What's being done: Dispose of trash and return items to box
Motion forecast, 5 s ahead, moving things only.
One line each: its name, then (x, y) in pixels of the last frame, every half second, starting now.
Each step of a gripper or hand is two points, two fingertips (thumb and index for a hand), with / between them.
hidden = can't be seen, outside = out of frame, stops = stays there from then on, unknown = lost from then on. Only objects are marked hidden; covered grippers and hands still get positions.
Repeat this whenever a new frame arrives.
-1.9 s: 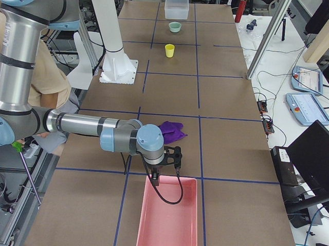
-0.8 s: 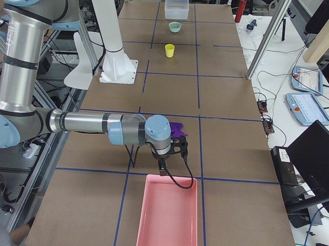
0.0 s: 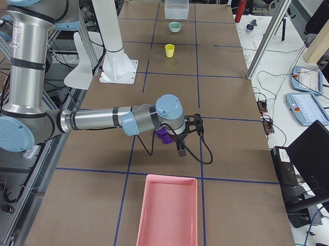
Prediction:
yellow cup: (170, 50) (170, 50) (170, 50) (171, 48) (173, 46) (178, 36) (187, 16) hidden hidden (175, 3) (173, 8)
robot's left gripper: outside (190, 10)/(187, 13) (177, 30)/(176, 34) (170, 42)/(171, 46) (168, 47)/(168, 49) (179, 35)/(179, 35) (189, 6)/(189, 6) outside outside (174, 2)/(174, 2) (172, 8)/(171, 8)
robot's right gripper: (180, 135)/(183, 152) (182, 128)/(185, 144) (182, 125)/(186, 142) (182, 126)/(186, 142) (182, 126)/(186, 143) (184, 123)/(189, 138) (183, 118)/(190, 133) stops

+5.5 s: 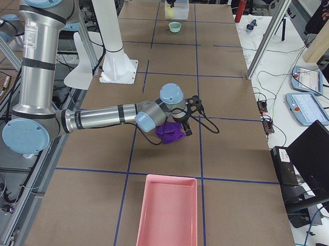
purple cloth: (170, 132) (170, 132) (170, 132) (170, 132) (171, 131) (173, 137) (175, 158) (174, 181) (171, 193) (168, 205) (167, 209)
robot's left gripper: (172, 8)/(170, 9) (177, 5)/(172, 8) outside/(182, 0) outside outside outside outside outside outside (193, 1)/(190, 6) (184, 16)/(182, 20)
robot's right gripper: (182, 118)/(189, 133) (182, 115)/(188, 129) (175, 113)/(180, 125) (171, 129)/(176, 140) (171, 131)/(173, 135) (174, 131)/(174, 132) (182, 150)/(182, 151) (171, 184)/(172, 185) (175, 159)/(180, 171) (179, 121)/(184, 135) (176, 107)/(181, 121)

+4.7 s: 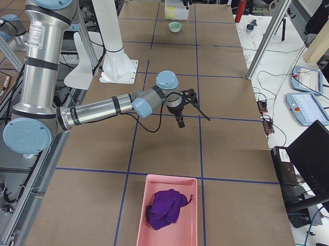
light green bowl: (175, 27) (175, 27) (174, 27) (174, 26) (174, 26) hidden hidden hidden hidden (180, 10) (180, 10)
robot's left gripper: (190, 6)/(187, 11) (182, 19)/(180, 22) (177, 23)/(177, 24) (176, 25)/(176, 25) (178, 18)/(178, 18) outside outside outside outside (183, 0)/(182, 2) outside

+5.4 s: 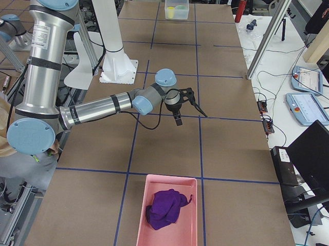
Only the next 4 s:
hand on the left: outside outside outside (48, 103)/(43, 106) (56, 99)/(52, 103) (68, 94)/(65, 98) (78, 90)/(75, 94) (78, 91)/(75, 96) (79, 92)/(76, 97)
hand on the right: (51, 151)/(56, 153) (54, 110)/(59, 113) (59, 91)/(63, 94) (65, 84)/(68, 87) (69, 85)/(73, 88) (74, 87)/(76, 91) (77, 90)/(79, 94) (78, 91)/(80, 96) (79, 92)/(81, 97)
robot's right gripper: (176, 111)/(180, 124) (176, 112)/(179, 126) (174, 125)/(178, 141) (161, 149)/(163, 167) (155, 157)/(155, 176) stops

